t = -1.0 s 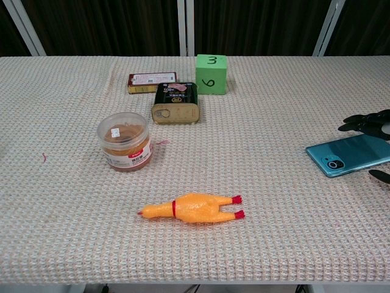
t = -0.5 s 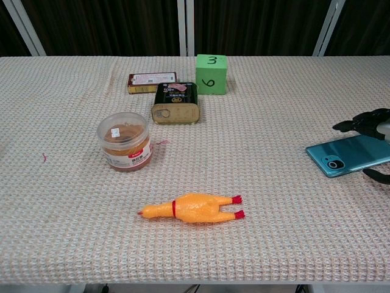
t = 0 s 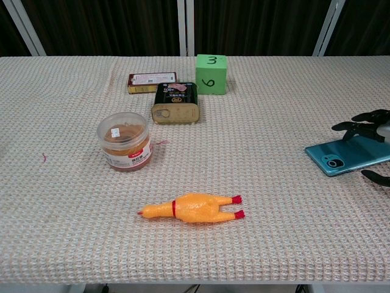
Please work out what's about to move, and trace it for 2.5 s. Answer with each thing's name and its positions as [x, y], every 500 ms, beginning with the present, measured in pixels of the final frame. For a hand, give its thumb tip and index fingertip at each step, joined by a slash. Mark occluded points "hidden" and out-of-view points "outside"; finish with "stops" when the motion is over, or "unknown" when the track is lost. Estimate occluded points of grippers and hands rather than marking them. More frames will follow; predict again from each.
teal smartphone: [352, 154] [351, 150] [353, 149] [361, 138] [354, 134] [352, 133]
black and silver robot hand: [362, 172]/[333, 128] [360, 172]/[325, 133] [353, 162]/[328, 141] [354, 144]/[337, 124] [341, 134]/[307, 98] [363, 122]/[336, 71]

